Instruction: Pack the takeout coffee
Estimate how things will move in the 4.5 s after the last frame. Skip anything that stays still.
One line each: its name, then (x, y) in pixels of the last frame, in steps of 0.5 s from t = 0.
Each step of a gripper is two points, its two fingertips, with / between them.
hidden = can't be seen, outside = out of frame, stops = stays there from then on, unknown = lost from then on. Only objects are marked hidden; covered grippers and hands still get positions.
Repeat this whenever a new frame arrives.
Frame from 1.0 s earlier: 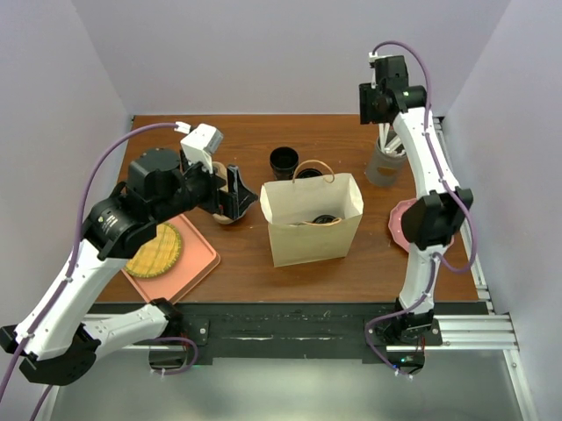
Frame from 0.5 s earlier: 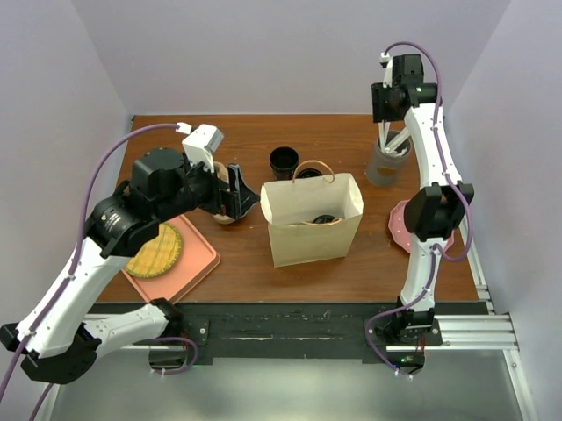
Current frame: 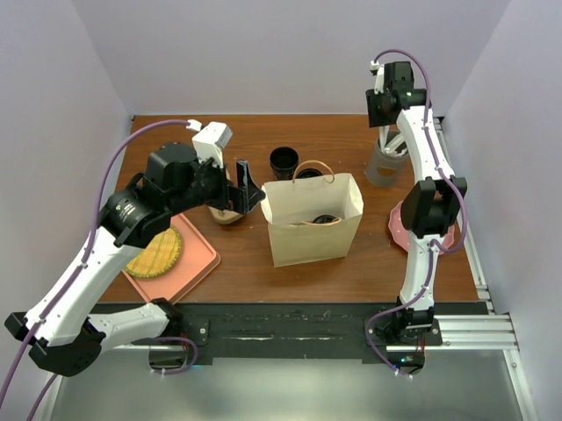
white wrapped straw: (384, 147) (385, 144) (394, 123) (412, 97) (373, 154) (354, 173) (313, 191) (288, 226) hidden hidden
robot's left gripper: (234, 184)/(263, 193) (229, 183)/(260, 191) (225, 185)/(255, 193) (217, 188)/(248, 196) (216, 186)/(247, 193) (218, 181)/(250, 188) (215, 195)/(246, 201) (209, 193)/(241, 199) (212, 176)/(244, 185) (210, 163)/(241, 174)
robot's right gripper: (373, 124)/(383, 122) (379, 119)/(381, 118) (405, 79)/(406, 79) (443, 59)/(445, 59) (395, 126)/(396, 125) (381, 139)/(382, 138) (321, 155)/(322, 153) (274, 173)/(287, 159) (291, 168)/(322, 151) (350, 166)/(383, 167)

